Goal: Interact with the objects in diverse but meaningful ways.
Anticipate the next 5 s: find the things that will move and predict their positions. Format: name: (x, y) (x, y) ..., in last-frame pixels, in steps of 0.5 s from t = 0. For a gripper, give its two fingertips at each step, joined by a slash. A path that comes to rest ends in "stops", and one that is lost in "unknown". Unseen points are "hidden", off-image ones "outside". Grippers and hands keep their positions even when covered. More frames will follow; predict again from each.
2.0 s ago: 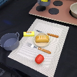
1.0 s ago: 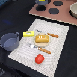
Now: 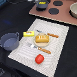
small gray pot: (42, 3) (42, 5) (42, 6) stops
yellow toy food wedge: (42, 3) (42, 5) (42, 5) stops
gripper: (38, 3)/(38, 3) (38, 6)/(38, 6) (38, 5)/(40, 4) outside outside (32, 3)/outside (28, 12)/(36, 7) (24, 21)/(32, 15) (25, 28)/(31, 20) (26, 31)/(29, 23) (28, 35)/(30, 27)

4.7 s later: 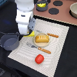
yellow butter box: (29, 34) hidden hidden hidden (29, 35) (30, 34) (32, 29) (37, 23) (43, 17) (47, 17) (49, 23)
gripper: (27, 33)/(29, 25) (28, 37)/(30, 29) (28, 38)/(29, 31) (28, 38)/(28, 32) (28, 37)/(28, 34) (31, 34)/(29, 32) (32, 31)/(30, 29) (38, 22)/(35, 20) (45, 15)/(42, 13) (51, 16)/(48, 14) (52, 24)/(49, 22)

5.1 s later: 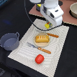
yellow butter box: (50, 25) (48, 27) (48, 27) (48, 27) (48, 27) (48, 27) hidden hidden (48, 27) stops
gripper: (51, 25)/(49, 23) (49, 28)/(47, 25) (54, 26)/(49, 22) (58, 18)/(51, 13) (59, 22)/(51, 16) (57, 30)/(50, 22) (51, 41)/(45, 31) (45, 49)/(38, 40) (42, 57)/(33, 47) (41, 61)/(33, 51) (40, 62)/(33, 52)

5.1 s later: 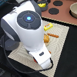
red toy tomato: (38, 58) (38, 58) (37, 58) (35, 57) (30, 53) hidden hidden hidden hidden hidden hidden
gripper: (40, 62)/(33, 52) (40, 62)/(33, 52) (39, 60)/(35, 54) (38, 60)/(34, 54) (31, 56)/(27, 49) (29, 53)/(25, 46) (27, 48)/(25, 40) (23, 43)/(21, 35) (20, 40)/(18, 33) (19, 40)/(17, 33) (16, 39)/(14, 33)

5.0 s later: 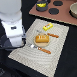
red toy tomato: hidden hidden hidden (10, 42) hidden hidden hidden hidden hidden hidden (9, 40)
gripper: (16, 39)/(14, 33) (10, 39)/(9, 33) (10, 40)/(9, 34) (11, 41)/(10, 35) (11, 43)/(10, 34) (12, 41)/(10, 31) (13, 42)/(11, 32) (12, 47)/(11, 36) (13, 50)/(12, 40) (12, 52)/(11, 42) (10, 52)/(10, 43)

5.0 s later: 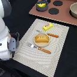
red toy tomato: (9, 40) (9, 40) (9, 42) hidden hidden (27, 24) (31, 21) (36, 18) (40, 13) (43, 11) (45, 7)
large gray two-handled pot: (10, 42) (9, 41) (8, 41) (13, 39) (21, 31) (29, 26) (34, 22) (39, 18) (44, 14) (46, 11) (49, 9)
gripper: (10, 52)/(10, 43) (8, 50)/(8, 47) (8, 49)/(8, 49) (13, 49)/(13, 48) (24, 40)/(24, 40) (33, 32)/(33, 32) (39, 27)/(39, 27) (44, 24)/(44, 23) (49, 18)/(49, 18) (52, 14)/(52, 14) (53, 12)/(53, 12)

